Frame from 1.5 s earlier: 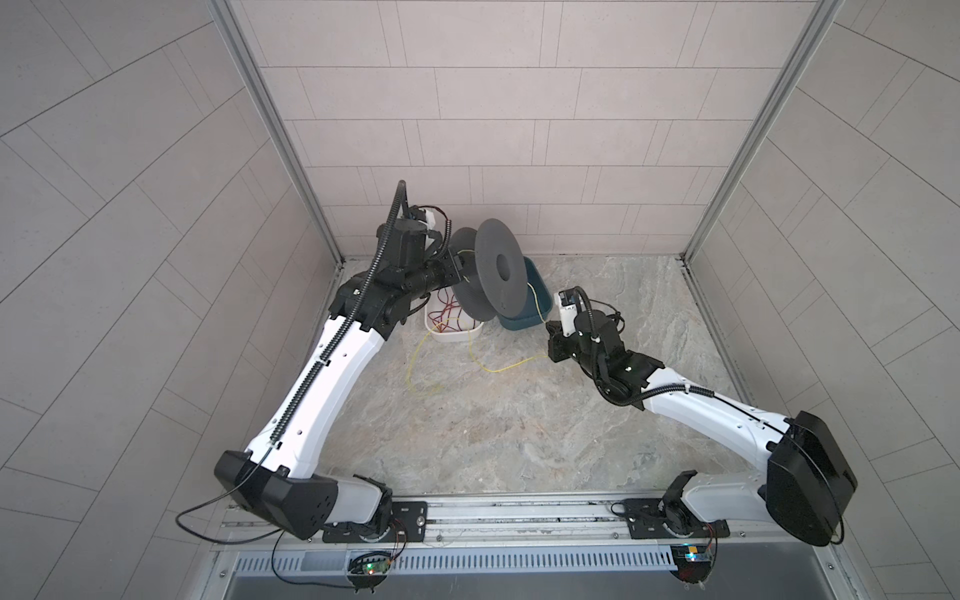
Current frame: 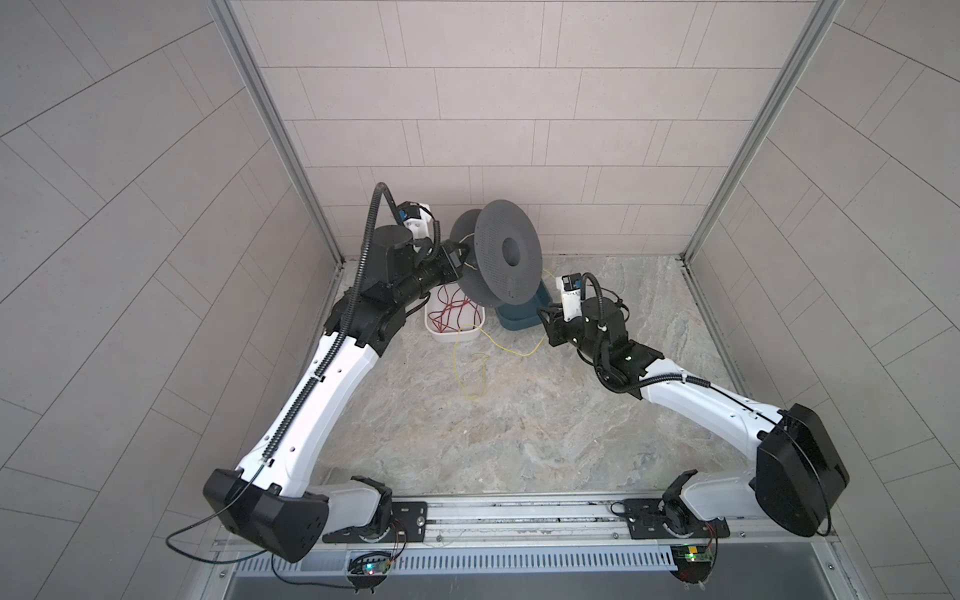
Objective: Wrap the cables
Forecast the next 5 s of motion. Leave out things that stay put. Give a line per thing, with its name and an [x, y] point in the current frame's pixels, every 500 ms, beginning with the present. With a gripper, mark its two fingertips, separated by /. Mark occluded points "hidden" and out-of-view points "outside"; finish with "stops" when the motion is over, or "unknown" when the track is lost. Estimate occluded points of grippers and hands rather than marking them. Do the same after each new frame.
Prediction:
grey cable spool: [497, 255] [495, 254] [494, 253] [493, 252] [492, 252] [489, 251] [484, 248] [478, 245] [471, 250] [463, 256] [471, 269]
yellow cable: [507, 345] [525, 333] [544, 321] [554, 314] [551, 315] [548, 318] [541, 323] [535, 328] [520, 338] [504, 348] [504, 358]
left gripper: [477, 250]/[482, 264] [476, 249]/[480, 263] [475, 248]/[479, 262] [473, 247]/[478, 261] [472, 247]/[477, 261] [470, 247]/[475, 261] [465, 246]/[471, 259] [460, 245]/[467, 257] [458, 248]/[463, 261] [456, 252]/[459, 265] [466, 262]/[468, 276]
right gripper: [538, 312]/[542, 309] [552, 310]/[555, 306] [565, 307]/[568, 303] [572, 304]/[575, 300] [569, 300]/[572, 296] [566, 299]/[569, 295] [558, 312]/[562, 308] [551, 324]/[554, 321] [529, 344]/[532, 341] [507, 366]/[510, 363] [507, 347]/[510, 344]

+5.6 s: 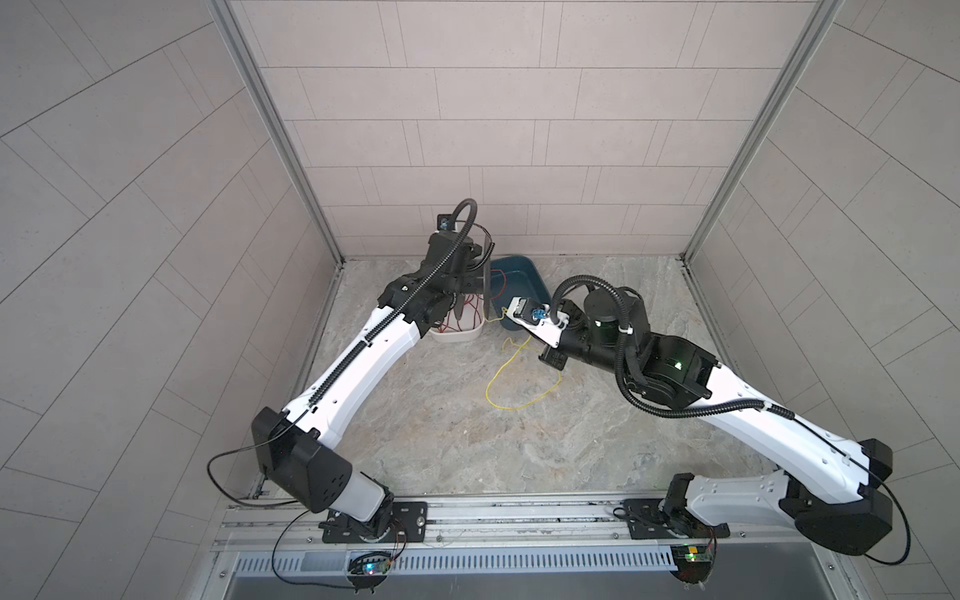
grey cable spool: [474, 279] [484, 293] [490, 304] [497, 305] [501, 312] [497, 306] [491, 294] [486, 282] [482, 279] stops
yellow cable: [506, 355] [517, 332] [539, 305] [571, 306] [566, 302] [561, 316] [554, 327] [541, 336] [519, 353] [495, 360] [487, 356]
left gripper: [473, 271]/[473, 285] [482, 284]/[479, 297] [486, 294]/[482, 306] [492, 293]/[486, 305] [488, 300]/[483, 312] [480, 289]/[476, 302] [470, 274]/[469, 288] stops
right gripper: [518, 316]/[521, 313] [532, 281]/[534, 278] [550, 249]/[553, 245] [560, 253]/[563, 248] [570, 256]/[572, 252] [565, 275]/[568, 272] [560, 295]/[563, 292] [547, 310]/[550, 307] [519, 322]/[522, 319] [490, 323]/[493, 320] [482, 321]/[485, 318]

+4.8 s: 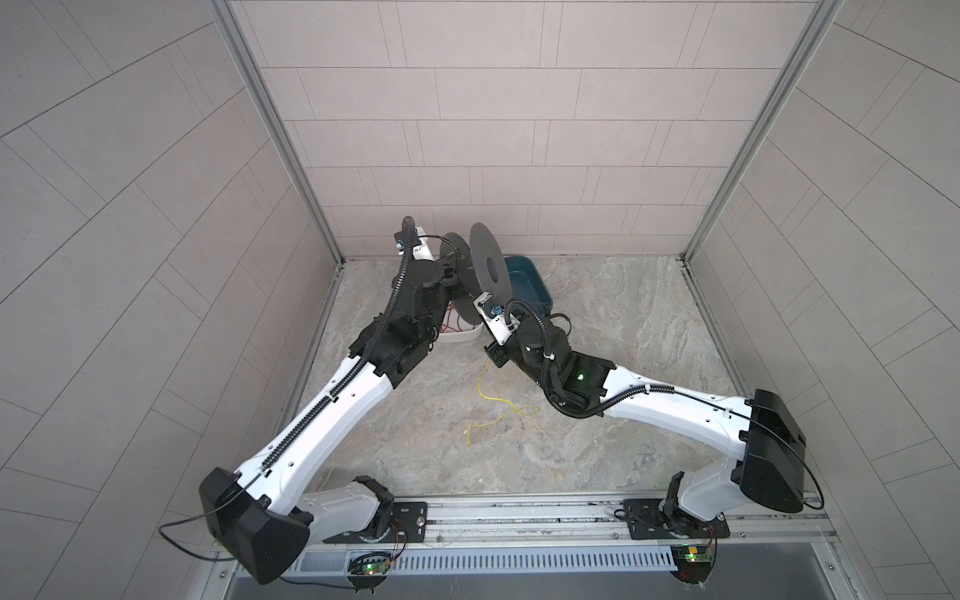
yellow cable: [486, 357] [489, 349] [498, 334] [525, 325] [529, 321] [527, 318] [525, 316] [523, 316] [521, 318] [503, 323] [482, 346]
left gripper: [465, 270]/[468, 283] [467, 270]/[470, 284] [472, 268]/[473, 282] [475, 268]/[475, 282] [473, 265]/[472, 279] [468, 256]/[467, 270] [463, 247]/[462, 262] [461, 242]/[460, 256] [463, 242]/[462, 256] [456, 244]/[457, 259] [453, 258]/[455, 271]
right gripper: [483, 319]/[486, 316] [484, 325]/[487, 322] [497, 335]/[502, 332] [540, 340]/[544, 338] [550, 352]/[555, 348] [547, 355]/[555, 347] [545, 359]/[555, 347] [542, 362]/[553, 349] [539, 364]/[547, 357] [528, 376]/[533, 372] [509, 377]/[513, 374]

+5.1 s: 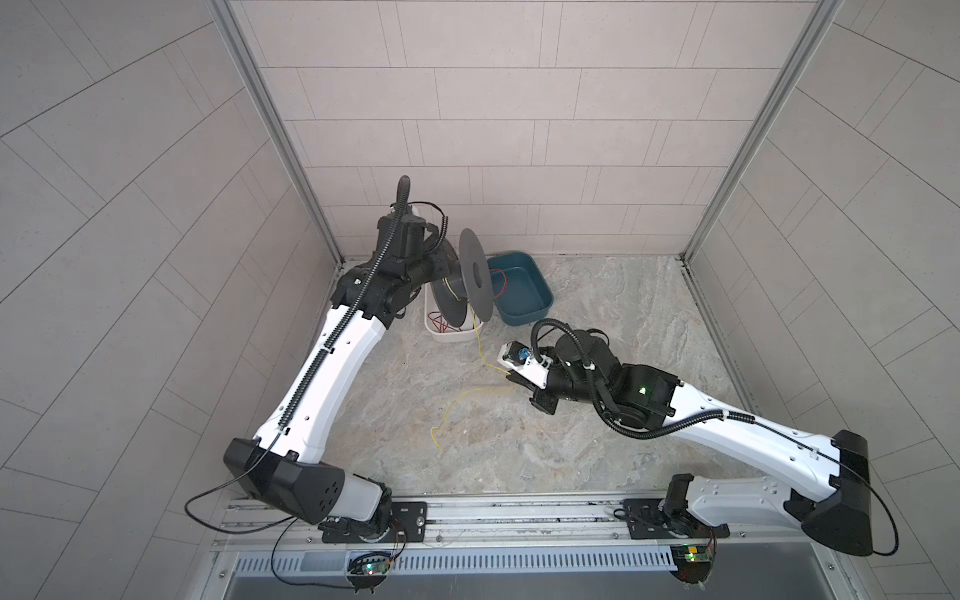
grey cable spool: [462, 277] [466, 283] [469, 294] [476, 307] [486, 312] [488, 312] [490, 312] [490, 316] [488, 313] [486, 301] [482, 294]
yellow cable: [478, 351] [494, 361] [491, 346] [499, 314] [505, 306] [508, 306] [512, 306] [511, 313] [513, 307] [512, 308] [503, 329]
left gripper: [453, 261]/[454, 274] [463, 271]/[463, 285] [469, 282]/[467, 295] [474, 293]/[471, 305] [480, 295]/[475, 307] [479, 291]/[474, 304] [477, 288]/[473, 301] [476, 289]/[473, 302] [474, 286]/[472, 299] [470, 277]/[468, 291] [464, 273]/[464, 286]
right gripper: [506, 376]/[509, 374] [504, 342]/[507, 339] [507, 310]/[510, 307] [526, 273]/[529, 269] [534, 262]/[537, 258] [534, 275]/[537, 272] [534, 289]/[537, 285] [532, 298]/[535, 295] [531, 304]/[534, 300] [532, 309]/[535, 304] [530, 315]/[535, 311]

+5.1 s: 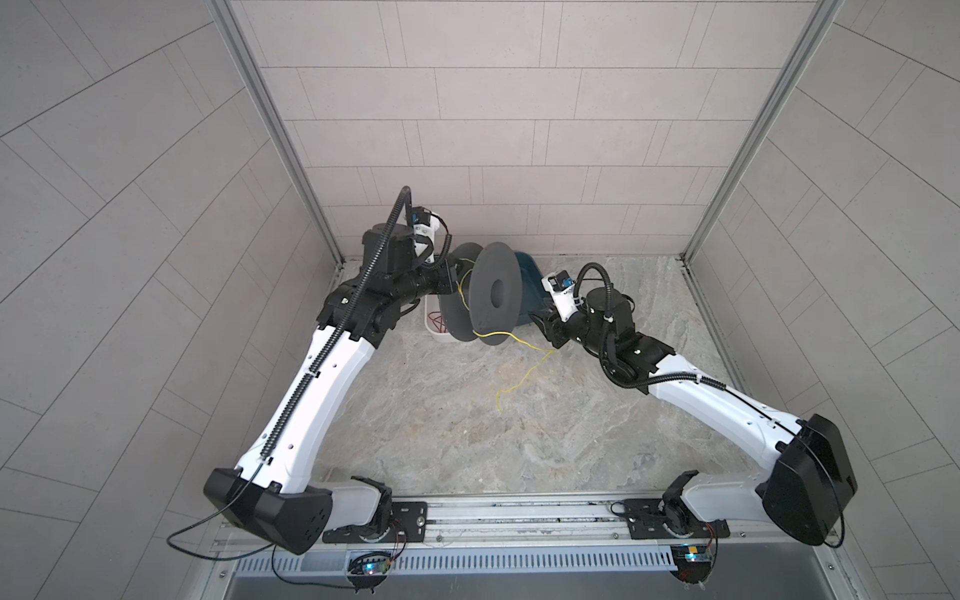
grey cable spool: [482, 292] [480, 291] [478, 289] [480, 289] [481, 288] [482, 289] [482, 292] [480, 310] [481, 321] [486, 325] [491, 324]
yellow cable: [501, 333] [501, 339] [499, 336] [501, 334] [503, 333] [504, 330] [507, 324] [507, 306] [508, 290] stops
left gripper: [463, 271]/[463, 285] [463, 268]/[462, 282] [461, 264]/[459, 277] [462, 263]/[460, 276] [463, 262]/[461, 275] [463, 262]/[462, 275] [463, 265]/[462, 279] [466, 279]/[463, 293] [468, 289]/[465, 302] [473, 292]/[470, 305] [477, 290]/[474, 303]
right gripper: [530, 316]/[535, 312] [549, 312]/[554, 310] [576, 328]/[581, 327] [564, 333]/[572, 327] [552, 337]/[563, 327] [545, 338]/[557, 326] [554, 325]/[558, 321] [548, 293]/[553, 289] [548, 268]/[552, 265] [554, 267]/[558, 264] [554, 287]/[559, 282]

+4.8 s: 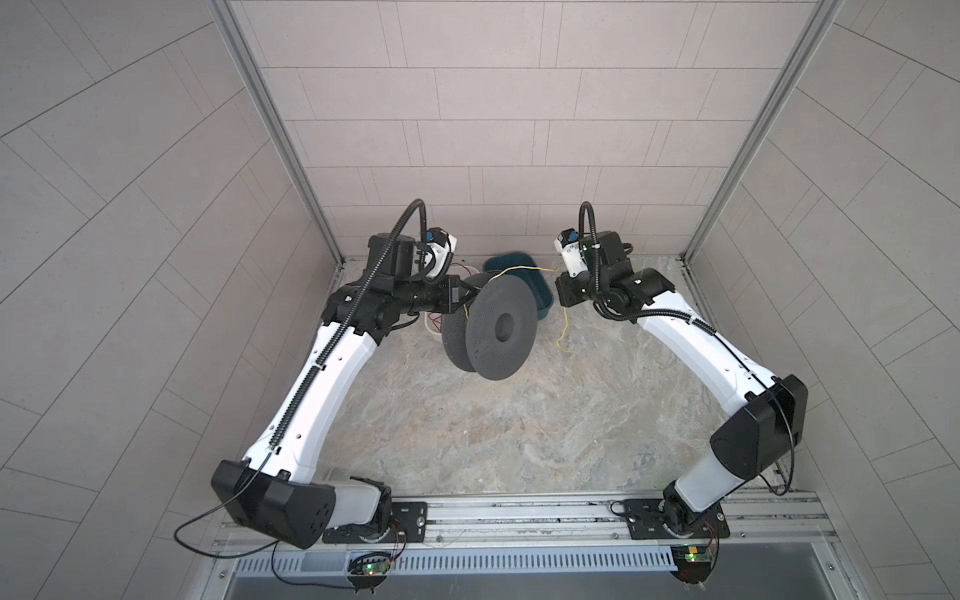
grey cable spool: [489, 325] [493, 315] [494, 294] [488, 277] [472, 273] [465, 275] [466, 280] [471, 284] [478, 286] [485, 286] [490, 279]
yellow cable: [513, 286] [515, 294] [513, 298] [503, 300] [486, 306] [471, 310] [464, 306] [467, 303] [472, 301] [476, 295] [478, 282]
left gripper: [475, 291]/[473, 304] [476, 285]/[473, 298] [471, 272]/[470, 285] [463, 262]/[465, 275] [448, 266]/[452, 278] [446, 269]/[451, 281] [451, 274]/[455, 286] [457, 278]/[461, 290] [462, 278]/[465, 290] [466, 276]/[469, 288] [468, 265]/[471, 279]
right gripper: [555, 279]/[559, 274] [552, 298]/[556, 294] [545, 316]/[548, 311] [530, 326]/[534, 321] [511, 334]/[515, 330] [487, 337]/[491, 332] [472, 321]/[476, 317] [466, 317]/[471, 312] [477, 334]/[485, 326] [495, 342]/[507, 331] [526, 339]/[545, 322]

